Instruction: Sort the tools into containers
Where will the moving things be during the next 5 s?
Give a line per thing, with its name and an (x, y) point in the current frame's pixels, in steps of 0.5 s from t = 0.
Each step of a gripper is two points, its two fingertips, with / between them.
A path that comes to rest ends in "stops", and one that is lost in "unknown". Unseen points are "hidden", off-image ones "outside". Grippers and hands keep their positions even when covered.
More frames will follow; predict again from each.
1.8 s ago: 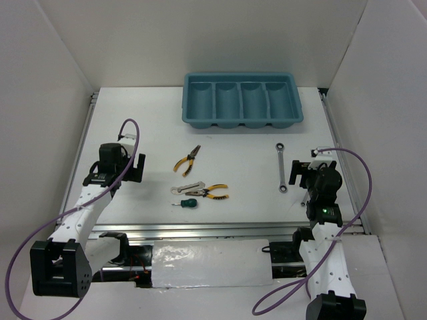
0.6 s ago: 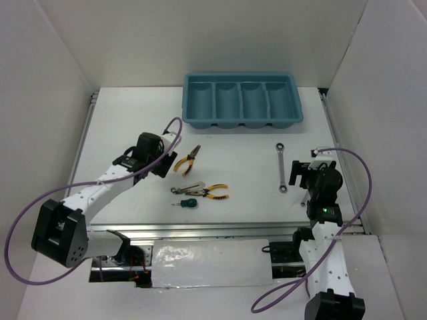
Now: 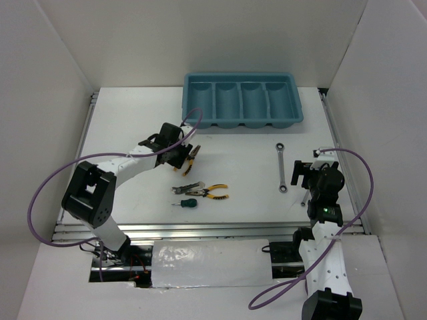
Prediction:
yellow-handled pliers: (188, 161) (189, 161) (188, 160) (192, 152) (202, 111) (203, 91) (201, 96) (201, 107) (202, 111) stops
robot's left gripper: (173, 157)/(183, 163) (175, 163)/(183, 168) (178, 163)/(181, 164) (179, 158)/(182, 160) (190, 122)/(194, 123) (192, 99)/(195, 100) (189, 98)/(192, 99) (188, 98)/(196, 100) (189, 99)/(193, 100) (169, 131)/(180, 140) (160, 147)/(173, 158)
robot's right gripper: (295, 169)/(319, 170) (296, 170)/(320, 170) (296, 170)/(320, 170) (296, 169)/(320, 170) (296, 169)/(320, 170) (297, 169)/(321, 171) (300, 169)/(324, 171) (301, 170)/(325, 172) (301, 170)/(325, 172) (294, 171)/(317, 171) (254, 183)/(263, 172)

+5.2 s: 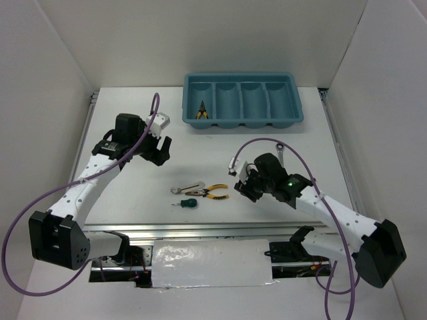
yellow-handled pliers: (209, 192) (209, 192) (209, 192) (209, 192) (209, 192) (209, 179) (209, 145) (212, 109) (210, 101) (201, 99) (201, 111)
robot's left gripper: (153, 146)/(169, 156) (134, 145)/(153, 154) (130, 147)/(148, 154) (130, 152)/(148, 159) (129, 153)/(148, 160) (128, 153)/(147, 160) (128, 151)/(147, 157) (127, 147)/(146, 151) (126, 151)/(145, 154) (125, 154)/(144, 157) (131, 152)/(150, 160)
robot's right gripper: (241, 193)/(245, 183) (222, 176)/(226, 169) (216, 195)/(216, 183) (218, 191)/(216, 180) (217, 191)/(216, 183) (216, 189)/(215, 187) (217, 146)/(218, 144) (212, 113)/(214, 113) (213, 107)/(215, 107) (202, 105)/(206, 105) (202, 107)/(212, 104)

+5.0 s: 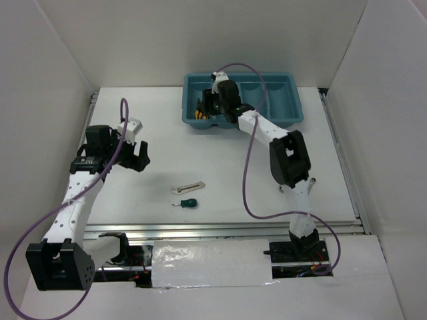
stubby green screwdriver: (187, 203) (187, 203) hidden (188, 201) (194, 191) hidden hidden hidden (226, 108) stops
robot's left gripper: (131, 152)/(150, 160) (171, 171)/(179, 190) (188, 191)/(189, 211) (191, 193)/(192, 207) (207, 169)/(209, 178) (224, 92)/(231, 98) (222, 90)/(230, 95) (223, 88)/(236, 97) (166, 89)/(183, 102) (136, 136)/(154, 145) (116, 141)/(135, 144)
robot's right gripper: (202, 107)/(212, 104) (239, 117)/(255, 111) (267, 126)/(286, 124) (274, 129)/(293, 129) (278, 130)/(296, 130) (278, 131)/(297, 132) (291, 137)/(310, 139) (287, 141)/(306, 141) (255, 157)/(268, 148) (193, 186)/(190, 168) (187, 196)/(182, 183)

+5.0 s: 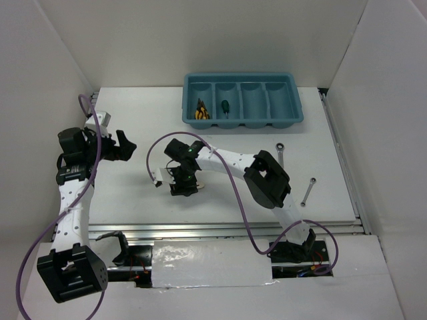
silver utility knife: (187, 188) (187, 188) (187, 189) (187, 189) (187, 189) (189, 190) (210, 157) (249, 112) (252, 108) stops
robot's left gripper: (116, 141)/(135, 144) (112, 142)/(132, 143) (111, 142)/(130, 143) (112, 144)/(131, 144) (113, 144)/(131, 144) (113, 144)/(131, 144) (118, 139)/(136, 140) (124, 137)/(142, 138) (124, 139)/(143, 140) (123, 139)/(141, 140) (124, 134)/(143, 136)
robot's right gripper: (187, 196)/(182, 183) (182, 195)/(179, 188) (179, 194)/(177, 188) (179, 193)/(177, 187) (179, 195)/(177, 189) (180, 193)/(179, 191) (197, 144)/(198, 142) (247, 99)/(250, 99) (250, 91)/(252, 91) (247, 94)/(258, 92) (278, 106)/(284, 106)

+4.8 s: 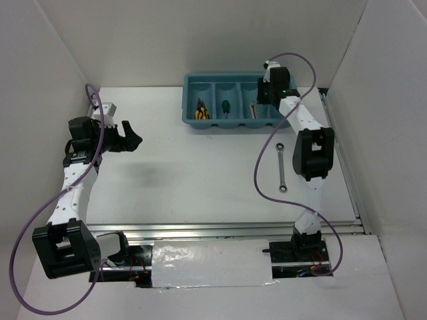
large ring wrench: (282, 167) (282, 167) (282, 167) (282, 167) (282, 167) (277, 168) (274, 162) (278, 127) (287, 91) (280, 94) (277, 104)
robot's left gripper: (122, 137)/(141, 138) (127, 133)/(146, 136) (127, 133)/(146, 136) (125, 134)/(145, 137) (126, 136)/(146, 138) (128, 135)/(147, 137) (131, 134)/(150, 137) (136, 134)/(155, 137) (137, 134)/(155, 138) (136, 136)/(155, 140) (135, 138)/(155, 141)
robot's right gripper: (258, 98)/(264, 98) (278, 137)/(288, 138) (280, 160)/(289, 161) (276, 169)/(285, 170) (279, 171)/(284, 172) (278, 172)/(281, 172) (271, 166)/(274, 166) (277, 130)/(280, 130) (286, 95)/(289, 96) (277, 96)/(280, 96) (277, 108)/(281, 107)

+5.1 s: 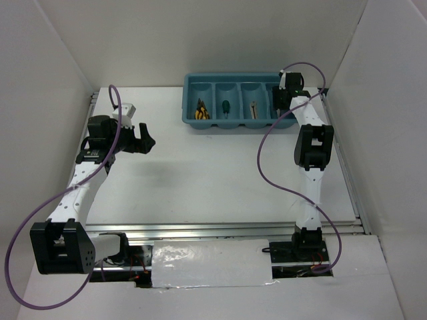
small ring wrench: hidden (308, 192) (308, 192) (308, 192) (308, 192) (306, 167) (293, 112) (275, 102) (274, 108) stops
robot's left gripper: (135, 138)/(154, 141) (135, 135)/(154, 138) (137, 135)/(156, 140) (138, 136)/(157, 140) (138, 137)/(157, 141) (139, 134)/(157, 138) (144, 134)/(162, 138) (143, 134)/(162, 139) (140, 135)/(160, 139) (129, 139)/(150, 143) (120, 161)/(142, 164)
robot's right gripper: (275, 108)/(285, 107) (302, 93)/(306, 93) (319, 169)/(327, 170) (311, 182)/(316, 184) (309, 183)/(314, 185) (306, 165)/(308, 166) (293, 78)/(295, 78) (277, 92)/(279, 92) (270, 103)/(286, 103) (289, 130)/(311, 130) (291, 165)/(313, 164)

